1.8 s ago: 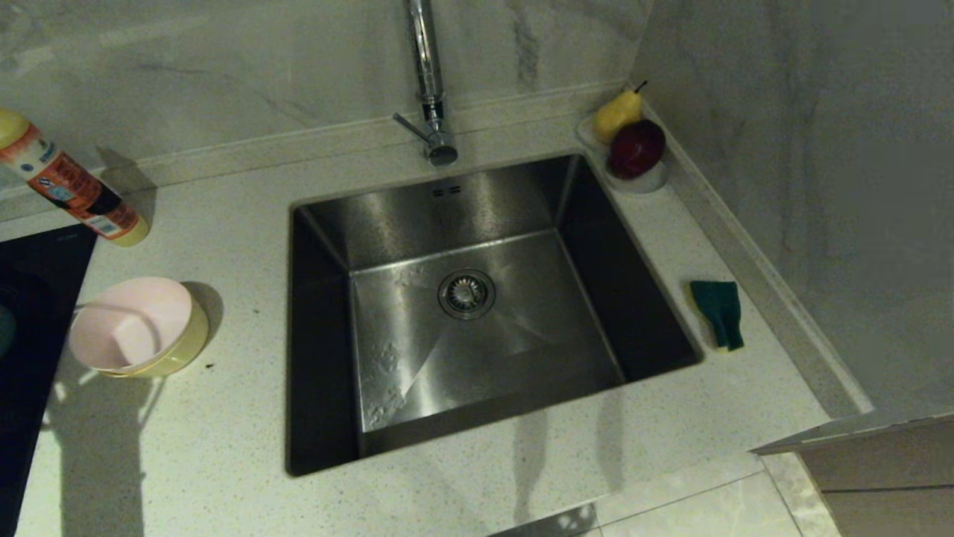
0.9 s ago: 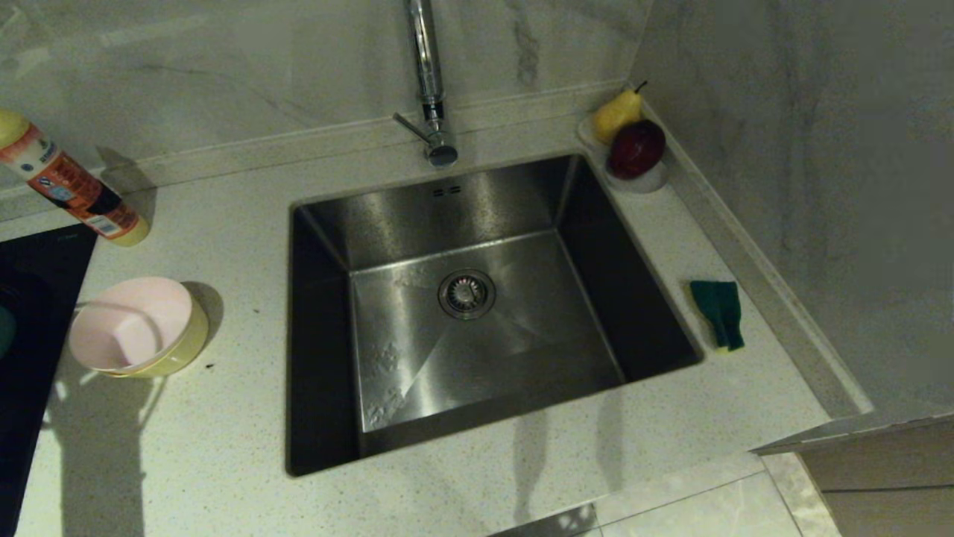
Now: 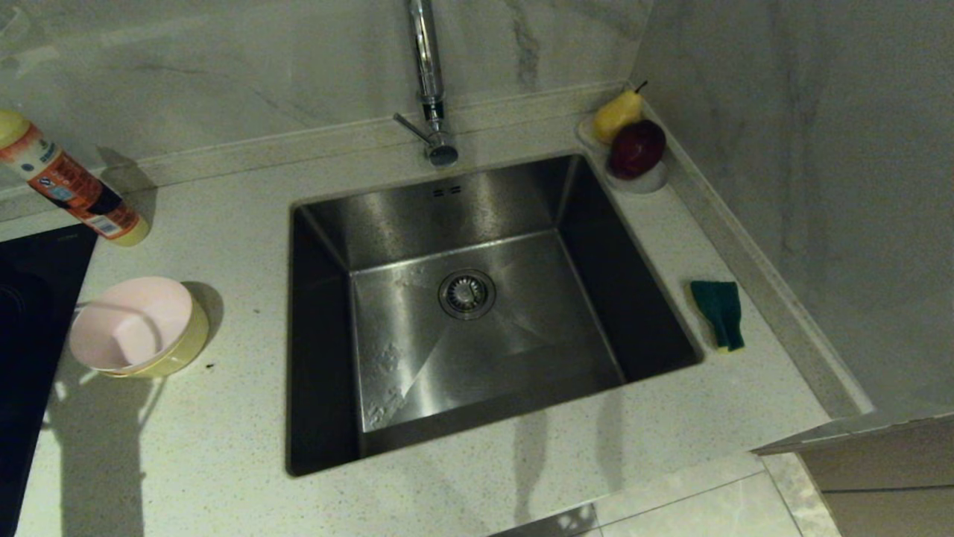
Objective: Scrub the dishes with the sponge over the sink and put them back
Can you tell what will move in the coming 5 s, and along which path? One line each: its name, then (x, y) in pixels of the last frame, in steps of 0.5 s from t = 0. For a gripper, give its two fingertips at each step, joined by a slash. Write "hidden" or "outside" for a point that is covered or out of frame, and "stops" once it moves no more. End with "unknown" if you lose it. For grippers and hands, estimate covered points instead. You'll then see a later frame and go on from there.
teal bowl: hidden hidden (0, 197) (54, 225) (115, 257) (131, 273) (130, 276) (126, 276) (126, 287) (126, 302) (128, 313)
robot's left gripper: outside outside outside (5, 267)/(6, 266) (72, 289)/(73, 289) (91, 312)/(92, 311) (97, 315)/(98, 314) (78, 307)/(79, 306) (73, 336)/(74, 335) (80, 352)/(81, 351) (76, 344)/(77, 344)

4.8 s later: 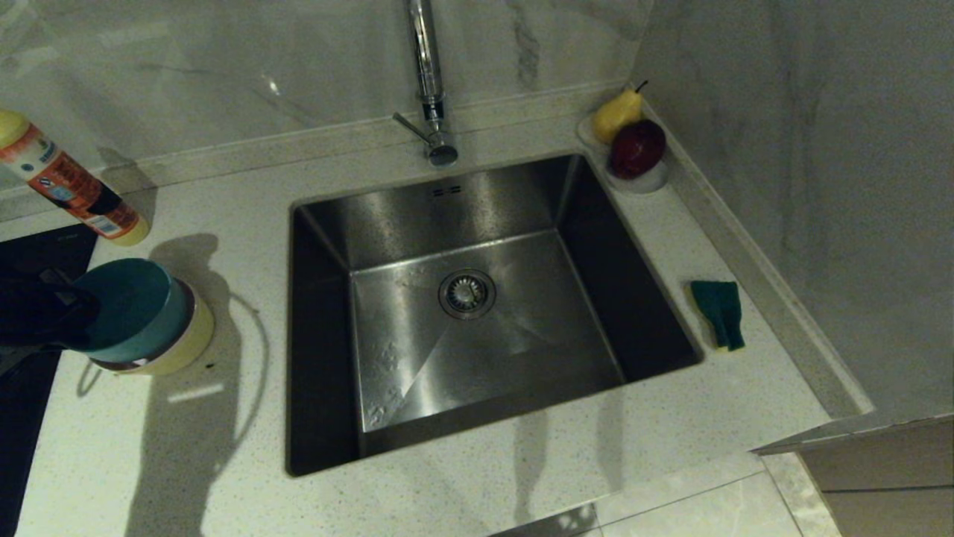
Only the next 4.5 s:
robot's left gripper: (75, 342)/(77, 341) (78, 350)/(79, 349) (52, 357)/(98, 323) (4, 285)/(68, 239) (65, 150)/(66, 150) (115, 140)/(117, 140) outside outside outside outside

